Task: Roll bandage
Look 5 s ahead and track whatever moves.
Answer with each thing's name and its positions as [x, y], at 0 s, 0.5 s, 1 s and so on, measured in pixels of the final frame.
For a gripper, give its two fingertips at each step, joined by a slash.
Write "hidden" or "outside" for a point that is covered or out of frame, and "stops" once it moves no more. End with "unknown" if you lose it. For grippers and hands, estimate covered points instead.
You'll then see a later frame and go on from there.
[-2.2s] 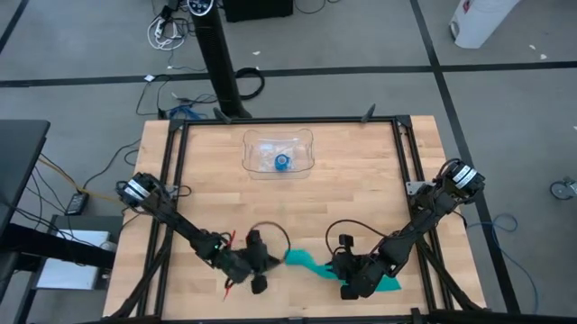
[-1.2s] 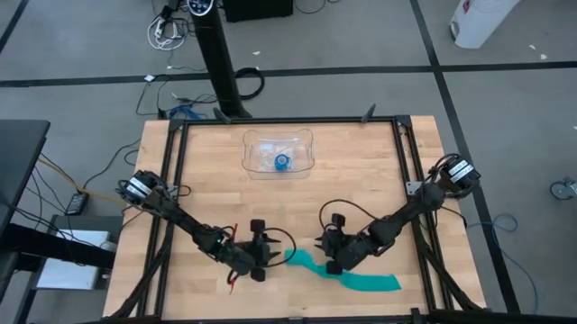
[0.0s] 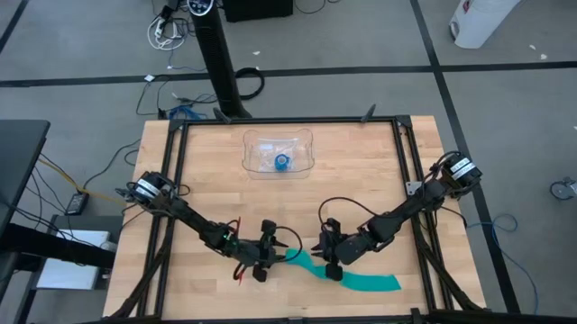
teal bandage: [340, 274] [340, 274] [340, 274] [340, 274] [339, 274] [338, 271] [328, 255] [320, 244] [318, 243] [316, 243] [312, 234]
robot's left gripper: [288, 246]/[286, 256] [291, 248]/[288, 256] [292, 249]/[290, 256] [292, 246]/[289, 254] [293, 248]/[292, 251] [295, 247]/[295, 248] [290, 226]/[290, 227] [283, 218]/[283, 219] [284, 218]/[284, 219] [283, 220]/[283, 222] [277, 239]/[276, 240]
robot's right gripper: [312, 255]/[312, 251] [312, 256]/[312, 253] [310, 256]/[310, 252] [305, 255]/[305, 251] [304, 254]/[304, 251] [316, 249]/[316, 245] [324, 242]/[324, 238] [319, 241]/[319, 237] [309, 240]/[308, 230] [307, 236]/[307, 236] [319, 204]/[319, 204]

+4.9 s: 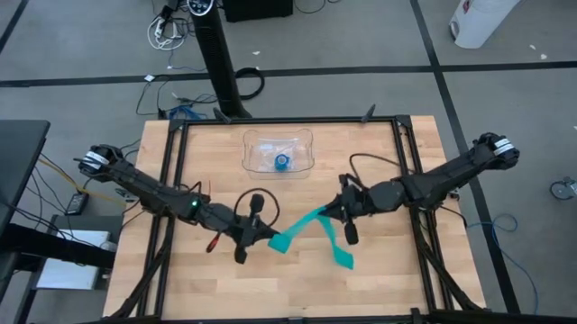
teal bandage: [313, 236] [308, 227] [301, 223] [296, 223] [298, 228] [300, 234] [301, 238] [299, 238] [296, 236] [294, 228] [289, 220]
robot's left gripper: [278, 235]/[278, 237] [275, 246]/[274, 248] [276, 242]/[275, 244] [271, 203]/[272, 204] [267, 190]/[267, 191] [267, 191]/[268, 192] [277, 225]/[277, 227] [277, 222]/[277, 224] [277, 216]/[277, 217] [275, 205]/[276, 207] [274, 201]/[274, 202]
robot's right gripper: [316, 212]/[316, 212] [325, 180]/[325, 180] [317, 202]/[317, 202] [311, 238]/[311, 238] [317, 263]/[317, 263] [316, 260]/[316, 260] [307, 231]/[307, 230] [313, 233]/[312, 225] [311, 242]/[310, 232] [303, 244]/[303, 234] [290, 238]/[293, 228]

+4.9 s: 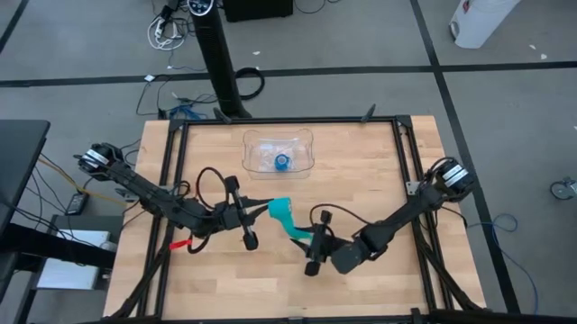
teal bandage: [289, 221] [288, 217] [290, 218] [290, 218] [288, 216] [286, 213] [285, 210] [286, 219] [290, 230] [279, 234] [279, 230]
robot's left gripper: [274, 201]/[275, 202] [273, 199]/[274, 201] [273, 198]/[274, 200] [273, 198]/[273, 199] [272, 196]/[273, 198] [272, 195]/[272, 196] [272, 195]/[272, 196] [273, 202]/[274, 204] [270, 220]/[270, 221] [271, 210]/[272, 211] [274, 195]/[274, 197]
robot's right gripper: [291, 238]/[294, 228] [288, 232]/[292, 222] [286, 229]/[289, 221] [292, 235]/[294, 231] [297, 244]/[299, 237] [294, 236]/[296, 229] [291, 226]/[292, 223] [295, 240]/[295, 240] [312, 241]/[312, 241] [317, 238]/[317, 238] [309, 232]/[309, 232]

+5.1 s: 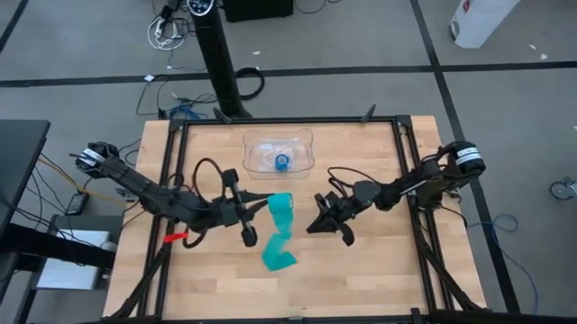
teal bandage: [279, 229] [282, 227] [283, 226] [282, 224] [282, 225] [283, 226] [284, 227] [289, 231] [296, 226] [301, 218] [302, 215]
robot's left gripper: [274, 195]/[275, 197] [273, 191]/[274, 192] [273, 188]/[273, 189] [272, 185]/[272, 187] [273, 194]/[273, 196] [268, 188]/[268, 190] [269, 187]/[269, 188] [283, 211]/[284, 212] [292, 228]/[292, 229] [293, 231]/[293, 232] [297, 233]/[297, 234]
robot's right gripper: [307, 233]/[307, 232] [297, 241]/[293, 229] [293, 238]/[291, 226] [285, 237]/[283, 229] [285, 225]/[285, 225] [291, 228]/[291, 228] [295, 230]/[295, 230] [293, 217]/[293, 217] [298, 195]/[298, 195] [304, 180]/[304, 180] [307, 173]/[307, 173]

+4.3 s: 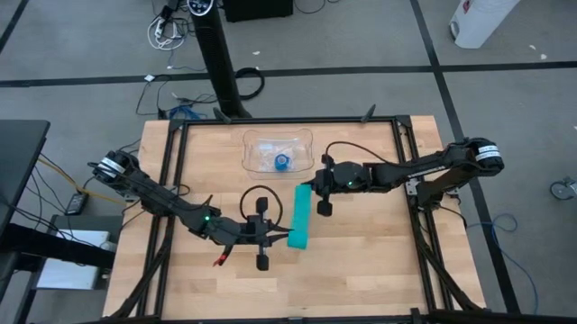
teal bandage: [300, 219] [302, 216] [303, 213] [306, 213] [308, 223] [306, 229] [310, 230] [308, 228] stops
robot's left gripper: [294, 232]/[294, 233] [295, 231]/[295, 232] [295, 230]/[295, 231] [294, 231]/[294, 232] [295, 225]/[295, 226] [296, 225]/[296, 226] [295, 220]/[295, 220] [293, 206]/[294, 206] [292, 199]/[292, 200] [297, 195]/[298, 196] [297, 197]/[297, 198]
robot's right gripper: [302, 185]/[302, 185] [307, 176]/[307, 176] [306, 173]/[306, 173] [313, 179]/[313, 179] [319, 208]/[319, 208] [318, 226]/[318, 226] [321, 245]/[321, 245] [318, 258]/[318, 258] [310, 264]/[310, 252] [316, 274]/[316, 259] [320, 265]/[323, 248]

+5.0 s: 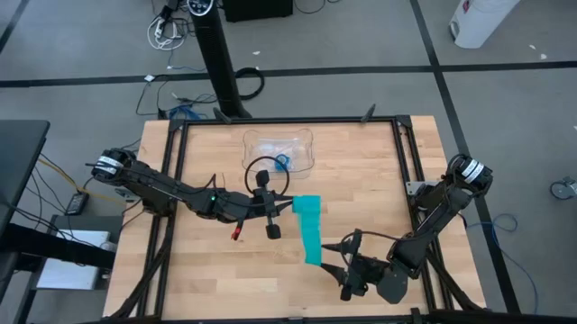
teal bandage: [308, 224] [306, 224] [304, 225] [302, 225] [305, 221] [308, 218] [316, 223] [323, 230] [318, 231] [313, 230] [309, 229]
robot's left gripper: [297, 197]/[297, 198] [296, 202]/[297, 203] [296, 209]/[296, 211] [296, 213]/[296, 214] [295, 216]/[296, 217] [294, 215]/[294, 216] [294, 188]/[294, 189] [295, 164]/[295, 165] [299, 161]/[299, 162] [303, 164]/[303, 165] [305, 189]/[305, 190]
robot's right gripper: [320, 265]/[323, 248] [326, 261]/[330, 245] [319, 227]/[325, 216] [313, 222]/[317, 212] [310, 212]/[310, 211] [321, 194]/[321, 194] [344, 254]/[344, 254] [346, 296]/[346, 296] [334, 310]/[334, 309] [329, 296]/[329, 282] [329, 259]/[332, 247]

